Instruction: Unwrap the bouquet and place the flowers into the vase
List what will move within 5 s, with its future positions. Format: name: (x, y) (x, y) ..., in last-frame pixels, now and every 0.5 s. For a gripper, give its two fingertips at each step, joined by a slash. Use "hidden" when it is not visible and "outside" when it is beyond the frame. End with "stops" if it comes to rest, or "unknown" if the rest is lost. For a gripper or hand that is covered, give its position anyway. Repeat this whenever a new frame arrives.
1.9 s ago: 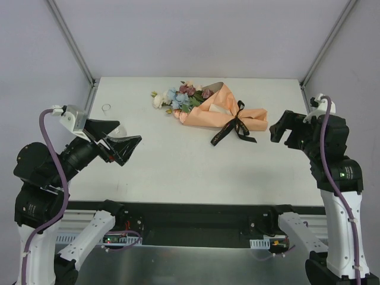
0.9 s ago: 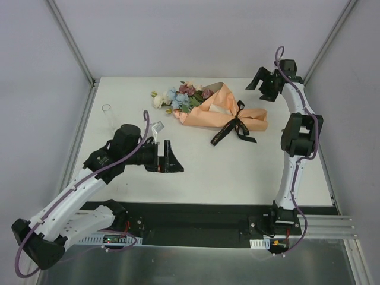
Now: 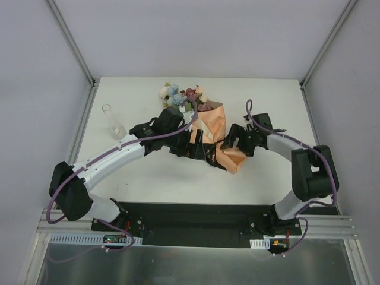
peach wrapping paper: (213, 135) (207, 137) (202, 138) (197, 140) stops
black ribbon: (214, 153) (208, 156) (203, 158) (197, 159) (197, 159) (193, 157) (199, 149) (194, 143) (179, 141) (180, 154) (177, 160)
robot's left gripper: (190, 155)/(206, 158) (197, 161)/(203, 162) (195, 162)/(204, 163) (195, 164)/(203, 166) (193, 165)/(199, 166) (202, 161)/(203, 161) (212, 144)/(213, 144) (187, 126)/(187, 127) (147, 114)/(148, 115) (152, 143)/(153, 143) (157, 169)/(158, 169)
robot's right gripper: (221, 147)/(235, 153) (212, 159)/(225, 162) (224, 151)/(232, 154) (215, 162)/(225, 164) (213, 163)/(224, 165) (212, 163)/(220, 165) (211, 162)/(218, 164) (211, 163)/(218, 165) (211, 163)/(218, 165) (211, 160)/(220, 161) (200, 142)/(210, 140)

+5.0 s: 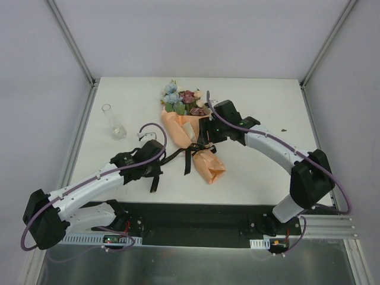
peach wrapping paper: (195, 139) (195, 139) (195, 139) (195, 139) (195, 139) (195, 139) (195, 139) (195, 139) (198, 141) (201, 141) (203, 142)
black ribbon: (176, 160) (176, 162) (176, 161) (179, 155) (204, 145) (209, 151) (191, 157) stops
robot's left gripper: (158, 170)/(158, 170) (162, 176)/(162, 176) (160, 172)/(161, 172) (161, 170)/(162, 170) (164, 166)/(164, 166) (166, 165)/(166, 165) (174, 153)/(183, 152) (191, 141)/(194, 140) (192, 144)/(194, 143) (201, 144)/(206, 143) (198, 144)/(202, 144)
robot's right gripper: (198, 142)/(209, 139) (189, 148)/(194, 142) (192, 146)/(194, 143) (193, 129)/(193, 129) (260, 112)/(260, 112) (277, 127)/(278, 127) (221, 135)/(228, 134) (200, 146)/(200, 146) (204, 155)/(204, 155) (208, 155)/(208, 155) (204, 151)/(205, 151)

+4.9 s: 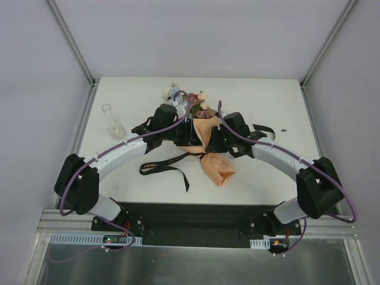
black ribbon: (191, 159) (191, 159) (191, 159) (191, 159) (191, 159) (193, 158) (202, 154) (202, 153) (178, 135) (138, 124) (94, 133)
robot's left gripper: (198, 143)/(202, 143) (206, 153)/(208, 153) (208, 153)/(210, 153) (208, 154)/(210, 155) (207, 153)/(211, 155) (210, 154)/(210, 155) (210, 148)/(210, 148) (198, 133)/(199, 133) (154, 104)/(154, 104) (62, 74)/(63, 74) (38, 73)/(39, 73)
robot's right gripper: (206, 150)/(208, 150) (208, 160)/(208, 160) (209, 159)/(209, 159) (209, 158)/(209, 158) (210, 158)/(210, 158) (210, 158)/(210, 158) stops

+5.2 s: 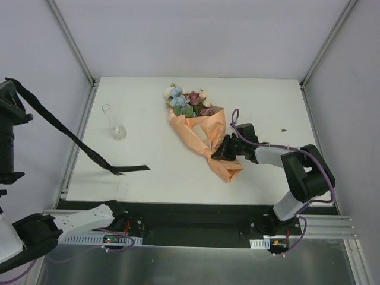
peach wrapping paper: (207, 140) (207, 140) (207, 140) (205, 141) (208, 143) (208, 143) (213, 143) (213, 143) (211, 143) (216, 142) (220, 141)
black ribbon: (74, 137) (114, 162) (125, 167) (117, 175) (114, 176) stops
robot's left gripper: (11, 77)/(12, 77) (125, 126)/(126, 126) (120, 155)/(121, 155) (94, 165)/(112, 150) (149, 157)/(166, 155) (166, 170)/(179, 170) (165, 173)/(175, 175) (159, 175)/(170, 178) (158, 173)/(169, 177) stops
robot's right gripper: (212, 156)/(212, 156) (212, 156)/(212, 156) (212, 156)/(212, 156) (207, 158)/(207, 158) (215, 148)/(221, 147) (214, 158)/(228, 150) (223, 147)/(239, 140) (235, 140)/(255, 133) (216, 157)/(226, 146) (250, 134)/(250, 134) (270, 148)/(278, 151)

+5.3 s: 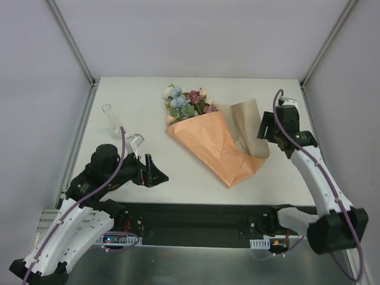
peach wrapping paper: (223, 140) (224, 142) (227, 141) (228, 141) (227, 142) (214, 147) (206, 152) (204, 153) (204, 154) (206, 148) (207, 140)
robot's left gripper: (156, 173)/(169, 177) (156, 171)/(169, 175) (156, 172)/(169, 175) (155, 171)/(167, 175) (156, 171)/(168, 175) (148, 165)/(162, 169) (145, 164)/(160, 168) (156, 169)/(171, 169) (167, 174)/(181, 171) (177, 168)/(190, 160) (178, 153)/(187, 143)
robot's right gripper: (262, 132)/(279, 136) (220, 133)/(233, 133) (243, 141)/(258, 146) (228, 146)/(239, 150) (219, 146)/(219, 146) (175, 171)/(175, 171) (169, 167)/(179, 164) (202, 145)/(218, 144) (226, 157)/(242, 160) (231, 153)/(247, 155) (228, 127)/(244, 128)

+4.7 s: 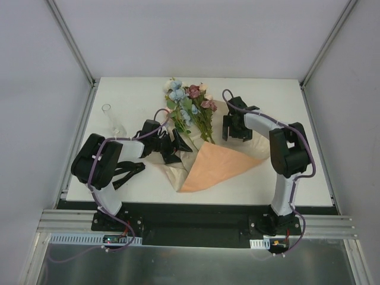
peach wrapping paper: (208, 144) (206, 142) (205, 146) (206, 147) (208, 152) (211, 157) stops
peach rose stem: (180, 124) (182, 121) (182, 121) (182, 121) (182, 121) (182, 121) (182, 121) (181, 120) (183, 115) (187, 108) (186, 105)
robot's left gripper: (180, 159)/(190, 150) (181, 155)/(191, 147) (190, 156)/(202, 151) (211, 169)/(220, 167) (203, 181)/(211, 184) (180, 163)/(189, 164) (151, 151)/(166, 152) (146, 151)/(163, 151) (157, 147)/(171, 141) (183, 142)/(195, 135) (191, 128)/(197, 125)
robot's right gripper: (228, 139)/(244, 140) (220, 133)/(236, 133) (220, 150)/(237, 150) (242, 144)/(262, 147) (233, 149)/(251, 150) (214, 171)/(224, 170) (195, 147)/(200, 143) (196, 144)/(196, 144) (198, 136)/(198, 136) (198, 141)/(198, 141) (194, 145)/(194, 145)

